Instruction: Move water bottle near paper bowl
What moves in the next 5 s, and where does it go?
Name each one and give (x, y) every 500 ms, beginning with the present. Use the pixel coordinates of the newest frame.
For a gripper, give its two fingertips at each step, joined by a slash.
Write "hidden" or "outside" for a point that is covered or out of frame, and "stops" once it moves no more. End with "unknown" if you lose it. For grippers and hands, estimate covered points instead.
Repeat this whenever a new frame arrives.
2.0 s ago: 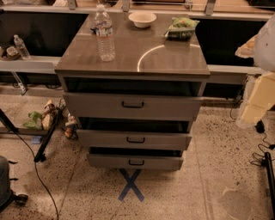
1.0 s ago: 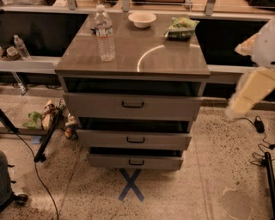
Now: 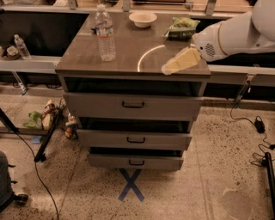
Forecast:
clear plastic water bottle: (105, 34) (105, 34) (105, 34) (105, 34) (105, 34) (105, 34) (105, 34) (105, 34) (105, 34) (105, 34) (112, 31)
robot gripper with yellow fingers: (164, 71)/(193, 38) (156, 69)/(188, 40) (148, 68)/(182, 42) (142, 66)/(177, 44) (138, 63)/(172, 43) (126, 60)/(159, 38) (113, 58)/(145, 37) (103, 56)/(136, 35) (94, 55)/(127, 36) (93, 52)/(115, 37) (101, 47)/(117, 35)

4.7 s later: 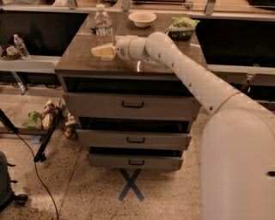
clear plastic water bottle: (105, 34) (115, 29) (126, 23) (132, 21) (138, 19) (144, 17) (148, 14) stops
robot gripper with yellow fingers: (92, 51)/(111, 37) (106, 44)/(119, 34) (119, 37)/(128, 31) (125, 35)/(134, 29) (130, 33)/(140, 27) (137, 30)/(147, 24) (141, 27)/(152, 21) stops

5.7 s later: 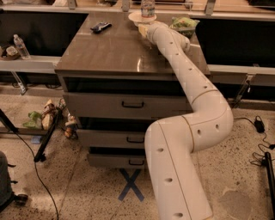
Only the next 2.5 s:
robot gripper with yellow fingers: (139, 27)/(152, 21) (134, 29)/(159, 21) (130, 32)/(167, 20) (132, 30)/(170, 16) (139, 24)/(177, 8) (152, 10)/(192, 2)

